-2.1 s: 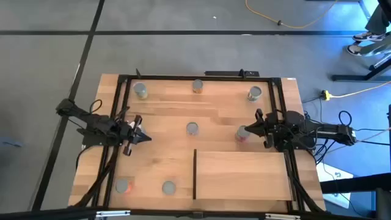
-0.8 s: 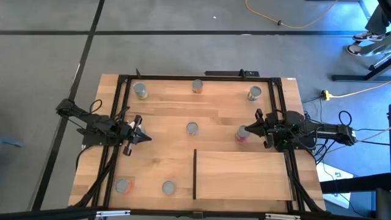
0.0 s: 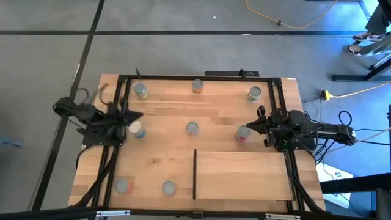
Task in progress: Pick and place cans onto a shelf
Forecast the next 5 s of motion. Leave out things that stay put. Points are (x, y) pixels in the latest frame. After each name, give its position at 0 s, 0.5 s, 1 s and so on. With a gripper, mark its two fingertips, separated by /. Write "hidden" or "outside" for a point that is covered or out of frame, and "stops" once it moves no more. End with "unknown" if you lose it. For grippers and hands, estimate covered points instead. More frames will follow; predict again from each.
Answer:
blue can with white lid: (137, 130) (137, 130) (137, 130) (137, 130) (137, 130) (137, 130) (137, 130) (137, 130) hidden hidden (165, 103)
robot's left gripper: (143, 114)/(143, 114) (132, 101)/(132, 101) (131, 119)/(131, 119) (134, 120)/(134, 120) (134, 122)/(136, 123) (136, 128)/(139, 129) (141, 129)/(143, 130) (140, 130)/(143, 131) (139, 131)/(140, 131) (149, 125)/(149, 125) (161, 101)/(161, 101)
robot's right gripper: (247, 125)/(246, 124) (256, 107)/(256, 106) (253, 104)/(254, 104) stops

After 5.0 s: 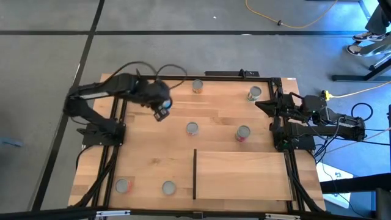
blue can with white lid: (165, 103) (182, 103) (199, 103) (202, 109) stops
robot's left gripper: (161, 101)/(161, 101) (184, 96)/(184, 96) (196, 106)/(196, 106) (200, 111)/(200, 111) (202, 110)/(202, 111) (203, 98)/(203, 99) (185, 80)/(186, 81) (158, 77)/(159, 78) (154, 78)/(155, 79) stops
robot's right gripper: (254, 104)/(254, 103) (254, 104)/(254, 103) (254, 104)/(254, 103) (254, 104)/(254, 103) (254, 104)/(254, 103) (256, 97)/(256, 96) (241, 84)/(241, 84) (223, 89)/(224, 88) (209, 97)/(209, 95) (204, 107)/(203, 103) (204, 113)/(203, 110)

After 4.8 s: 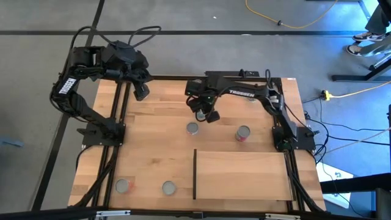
blue can with white lid: (202, 111) (199, 110) (199, 109) (197, 110) (196, 108) (195, 105) (201, 114) (207, 123) (211, 156) (209, 180) (209, 177)
robot's left gripper: (152, 77)/(153, 79) (152, 77)/(153, 78) (152, 77)/(153, 78) (152, 77)/(153, 78) (152, 77)/(153, 78) (152, 77)/(153, 78) (152, 77)/(153, 78) (152, 77)/(153, 78) (156, 78)/(157, 80) (159, 85)/(159, 86) (159, 89)/(160, 90)
robot's right gripper: (204, 112)/(203, 109) (203, 111)/(202, 108) (203, 113)/(202, 110) (201, 115)/(200, 112) (199, 110)/(199, 109) (198, 105)/(198, 105) (204, 111)/(204, 111) (210, 120)/(210, 120) (220, 159)/(220, 159) (214, 181)/(214, 181) (215, 190)/(215, 190)

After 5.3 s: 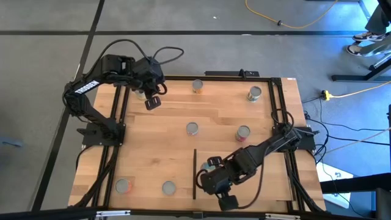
blue can with white lid: (210, 171) (210, 170) hidden (212, 177) (212, 177) (212, 178) (212, 178) stops
robot's right gripper: (214, 190)/(214, 190) (215, 189)/(215, 189) (217, 185)/(217, 185) (215, 183)/(215, 182) (218, 187)/(217, 185) (214, 173)/(213, 171) (219, 158)/(219, 157) (218, 166)/(218, 166) (216, 172)/(216, 172) (218, 160)/(218, 159) (224, 123)/(224, 123)

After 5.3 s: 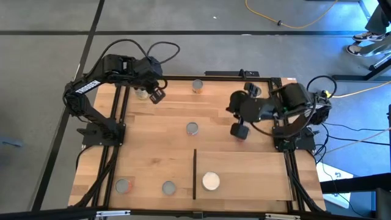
yellow and teal can: (141, 91) (141, 91) (141, 91) (141, 91) (141, 91) (141, 91) (141, 91) (141, 91) (141, 90) (148, 85) (163, 84)
robot's left gripper: (157, 83)/(158, 84) (146, 87)/(148, 89) (142, 86)/(144, 88) (144, 88)/(146, 90) (145, 89)/(147, 90) (143, 88)/(145, 89) (142, 88)/(145, 89) (143, 89)/(146, 91) (143, 92)/(143, 92) (149, 85)/(149, 85) (159, 81)/(159, 81)
robot's right gripper: (227, 110)/(227, 109) (227, 99)/(227, 99) (228, 93)/(228, 93) stops

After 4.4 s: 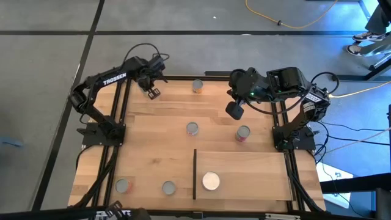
yellow and teal can: (145, 87) (159, 80) (180, 98) (195, 125) (198, 142) (201, 149) (205, 153) stops
robot's left gripper: (147, 88)/(147, 88) (157, 79)/(157, 79) (173, 101)/(173, 101) (188, 127)/(188, 127) (190, 144)/(190, 144) (193, 149)/(193, 149) stops
robot's right gripper: (228, 93)/(228, 93) (228, 93)/(228, 93) (227, 95)/(227, 95) (226, 108)/(226, 107) stops

